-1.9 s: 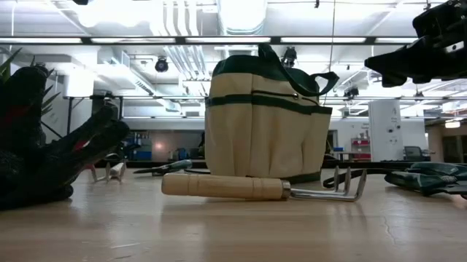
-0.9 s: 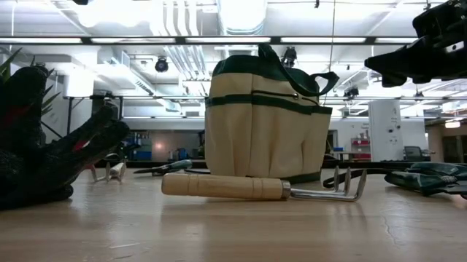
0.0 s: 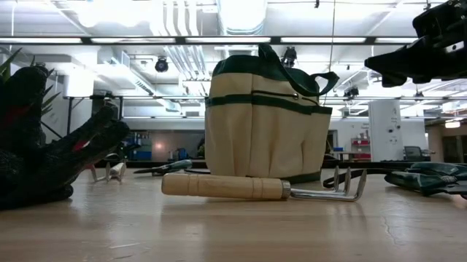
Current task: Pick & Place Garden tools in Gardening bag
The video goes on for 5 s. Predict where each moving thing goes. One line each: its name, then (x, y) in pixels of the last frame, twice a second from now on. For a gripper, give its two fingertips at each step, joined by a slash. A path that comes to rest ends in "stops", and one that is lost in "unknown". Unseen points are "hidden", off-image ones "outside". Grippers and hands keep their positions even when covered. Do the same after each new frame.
red and black gardening glove: (45, 149) (45, 149) (45, 149) (45, 149) (45, 149) (45, 149) (45, 145) (59, 132) (128, 64) (215, 10) (264, 24)
robot's left gripper: outside outside outside (159, 58)/(153, 45) (124, 99)/(114, 88) (110, 120)/(95, 107) (105, 121)/(92, 108) (108, 95)/(107, 94) outside outside outside

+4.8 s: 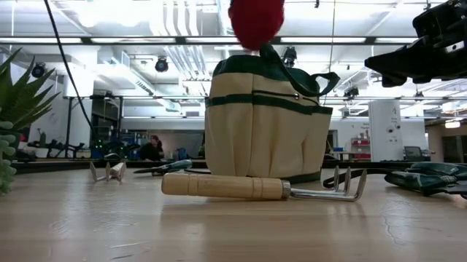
red and black gardening glove: (257, 9) (271, 45) (265, 65) (262, 77) (260, 85) (259, 91) (259, 93) hidden hidden hidden hidden
robot's left gripper: outside (263, 1)/(264, 0) (261, 26)/(262, 26) (249, 48)/(250, 47) (239, 64)/(240, 59) (232, 69)/(233, 64) (230, 79)/(231, 75) (246, 53)/(244, 41) (229, 75)/(232, 72) (253, 74)/(253, 72) (250, 70)/(248, 67)

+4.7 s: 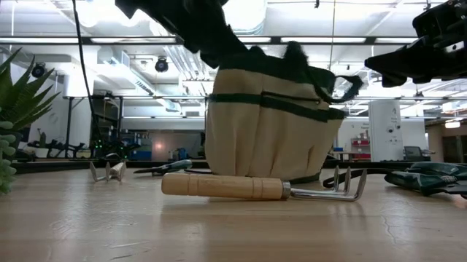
beige and green gardening bag: (271, 119) (261, 118) (255, 121) stops
robot's left gripper: (254, 64)/(252, 60) (234, 89)/(235, 90) (226, 62)/(227, 61) (203, 37)/(200, 29) (176, 61)/(169, 53) (183, 91)/(187, 90) (159, 128)/(161, 129) (149, 150)/(155, 152) (149, 167)/(156, 172) (150, 170)/(157, 177) (153, 171)/(154, 173)

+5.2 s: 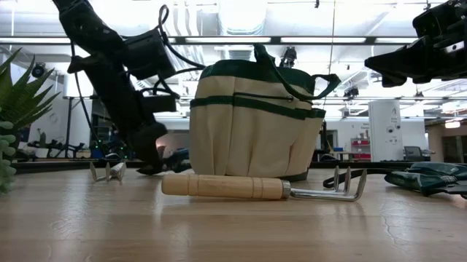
green-handled pruning shears: (169, 162) (170, 152) (187, 121) (225, 60) (249, 13) (265, 5) (271, 1) stops
robot's left gripper: (154, 167)/(155, 168) (160, 155)/(160, 156) (178, 123)/(178, 123) (207, 64)/(208, 64) (229, 19)/(229, 18) (247, 26)/(248, 25) (254, 15)/(254, 14) (255, 6)/(255, 5) (255, 11)/(255, 10) (255, 8)/(255, 7) (255, 5)/(255, 3)
robot's right gripper: (368, 62)/(366, 63) (368, 62)/(366, 63) (368, 62)/(366, 63) (368, 62)/(366, 63) (368, 54)/(366, 55) (382, 16)/(379, 19) outside outside outside outside (277, 2)/outside

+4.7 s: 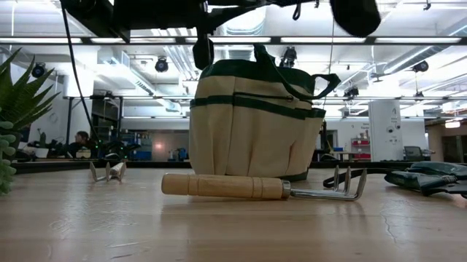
green-handled pruning shears: (271, 0) (271, 0) (271, 0) (271, 0) (270, 0) (262, 0) (253, 0) hidden hidden hidden hidden
robot's left gripper: (255, 6)/(255, 5) (255, 4)/(255, 3) (255, 3)/(255, 2) outside (254, 2)/(254, 1) outside outside outside outside stops
robot's right gripper: (280, 4)/(279, 0) outside (275, 1)/outside (274, 5)/outside (272, 1)/outside (265, 3)/outside outside outside outside outside outside

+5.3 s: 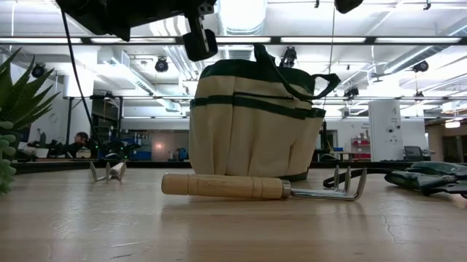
beige and green gardening bag: (255, 121) (255, 121) (255, 121) (255, 121) (255, 121) (255, 121) (255, 121) (255, 121) (258, 122) (264, 123) (268, 124)
green-handled pruning shears: hidden (255, 0) (255, 0) (254, 0) (256, 0) (249, 0) (216, 0) (183, 0) (180, 8) (197, 20) (210, 31)
robot's left gripper: outside outside outside outside outside outside (207, 1)/outside (195, 6)/outside (194, 6)/outside (192, 15)/(189, 6) (192, 17)/(189, 8)

